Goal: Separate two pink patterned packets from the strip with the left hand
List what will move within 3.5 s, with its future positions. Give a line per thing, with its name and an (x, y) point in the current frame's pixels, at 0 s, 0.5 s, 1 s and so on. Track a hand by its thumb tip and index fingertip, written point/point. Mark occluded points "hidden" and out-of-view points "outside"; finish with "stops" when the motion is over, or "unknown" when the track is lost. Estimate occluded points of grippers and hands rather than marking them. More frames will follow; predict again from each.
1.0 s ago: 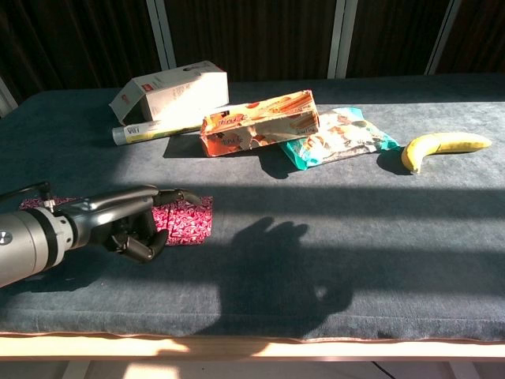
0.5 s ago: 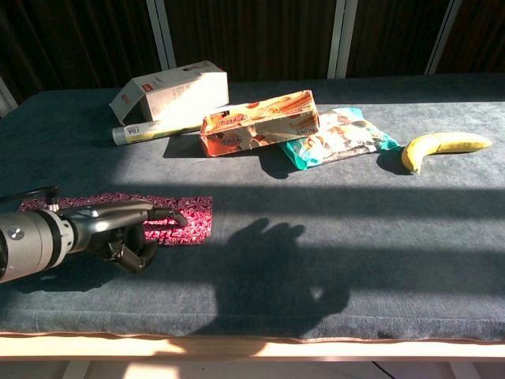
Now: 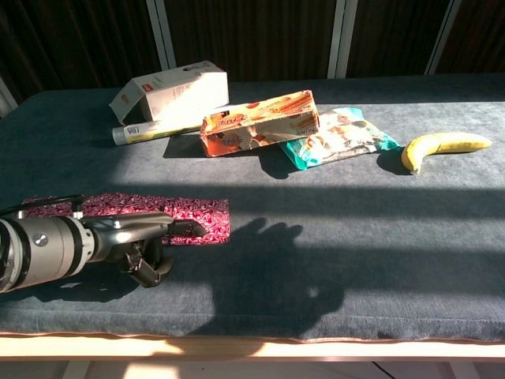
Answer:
pink patterned packet: (210, 221) (238, 250) (239, 268) stops
pink patterned packet: (188, 223) (189, 228) (189, 228) (189, 228) (202, 226) (235, 221) (243, 220) (243, 220)
left robot hand: (171, 259)/(204, 233) (192, 294)/(232, 268) (165, 237)/(201, 222) (150, 239)/(184, 228) (167, 243)/(198, 232) (208, 239)/(236, 229) (206, 216)/(237, 194) (184, 195)/(220, 154)

